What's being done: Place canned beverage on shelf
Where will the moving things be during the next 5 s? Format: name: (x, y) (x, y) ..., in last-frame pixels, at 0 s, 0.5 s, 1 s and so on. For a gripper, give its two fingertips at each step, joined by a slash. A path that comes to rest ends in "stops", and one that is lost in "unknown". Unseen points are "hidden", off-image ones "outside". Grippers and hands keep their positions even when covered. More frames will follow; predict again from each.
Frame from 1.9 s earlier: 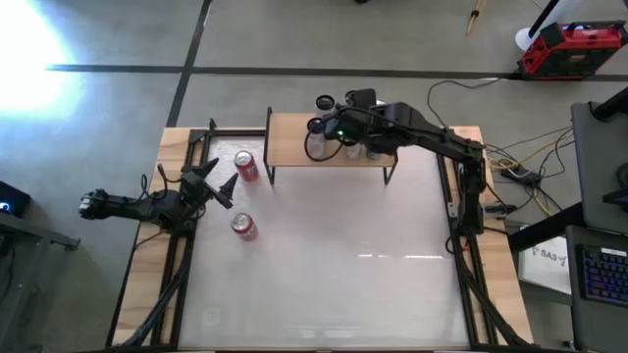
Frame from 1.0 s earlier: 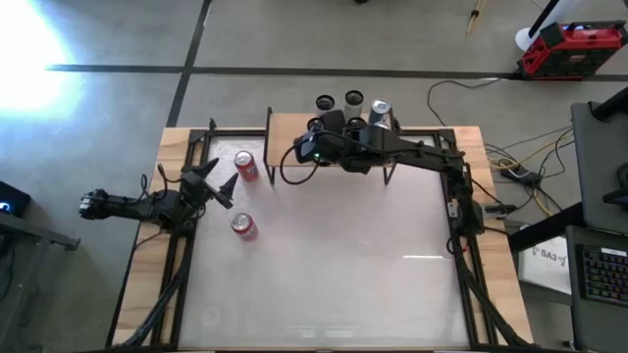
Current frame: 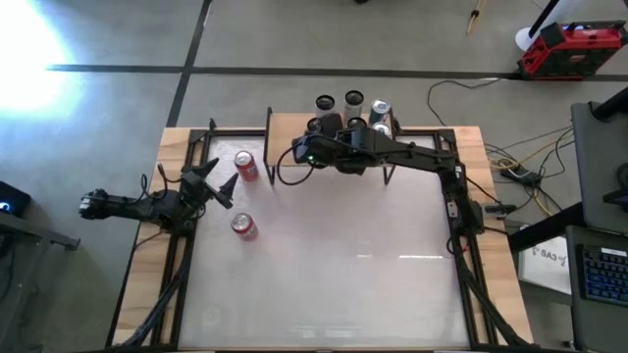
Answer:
robot's right gripper: (306, 137)/(334, 132) (307, 133)/(334, 129) (305, 132)/(332, 129) (305, 130)/(332, 128) (308, 130)/(327, 128) (311, 133)/(329, 131) (317, 130)/(335, 128) stops

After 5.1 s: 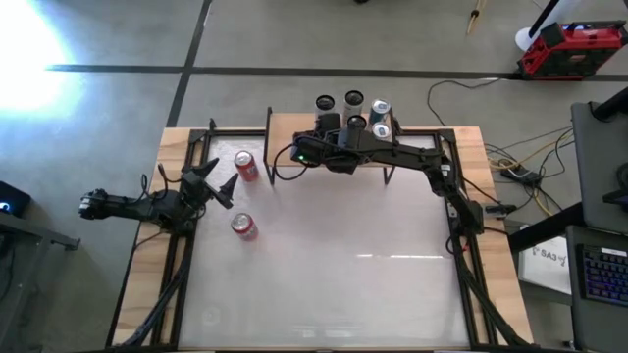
robot's right gripper: (316, 130)/(334, 129) (312, 129)/(339, 128) (323, 130)/(351, 128) (338, 146)/(366, 139) (355, 154)/(382, 147) (369, 160)/(393, 157) (377, 143)/(400, 145) (373, 136)/(397, 143) (366, 150)/(391, 150) (371, 137)/(398, 133) (366, 134)/(392, 129)

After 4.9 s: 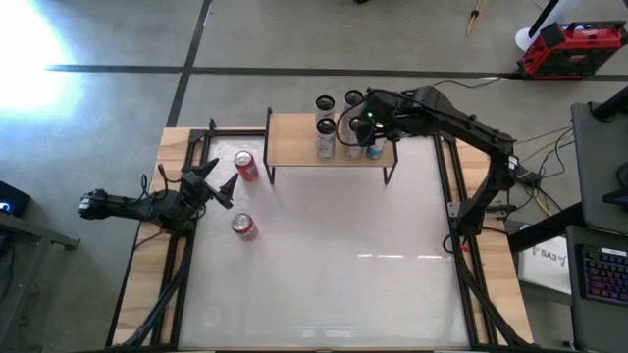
robot's right gripper: (367, 135)/(393, 130) (365, 133)/(391, 128) (364, 133)/(391, 129) (369, 133)/(387, 130) (371, 134)/(389, 131) (371, 137)/(386, 131) (369, 136)/(383, 128) (369, 138)/(382, 129) (368, 138)/(380, 128) (368, 141)/(381, 130) (367, 137)/(388, 127)

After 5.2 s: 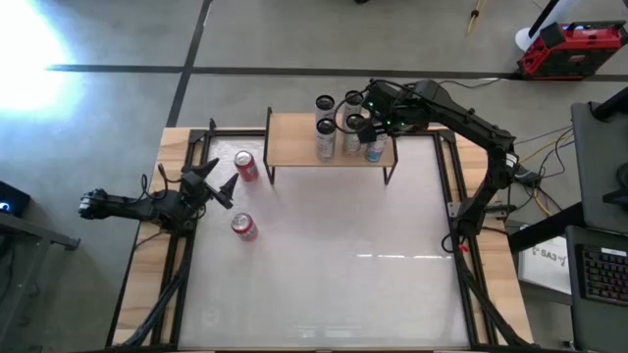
robot's right gripper: (367, 134)/(391, 128) (364, 136)/(389, 135) (364, 138)/(389, 140) (368, 138)/(385, 140) (368, 139)/(384, 138) stops

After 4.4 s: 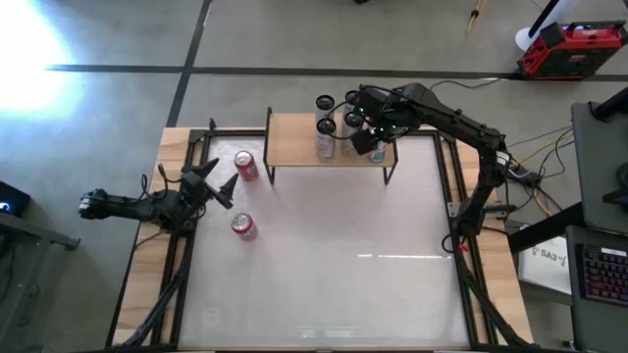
robot's right gripper: (367, 142)/(381, 135) (366, 142)/(382, 135) (366, 143)/(383, 135) (369, 139)/(386, 132) (369, 137)/(386, 131) (365, 132)/(388, 125) (363, 124)/(388, 116) (342, 121)/(366, 113) (339, 121)/(363, 116) stops

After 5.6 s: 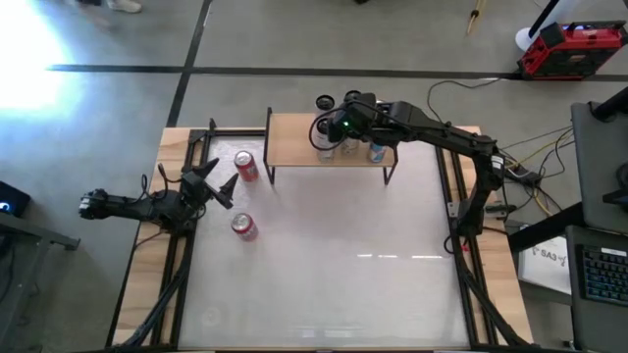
robot's right gripper: (341, 123)/(360, 121) (343, 126)/(360, 125) (344, 131)/(360, 129) (343, 131)/(364, 128) (345, 121)/(370, 116) (338, 129)/(364, 122) (321, 142)/(344, 130) (318, 144)/(341, 135) (317, 135)/(339, 126) stops

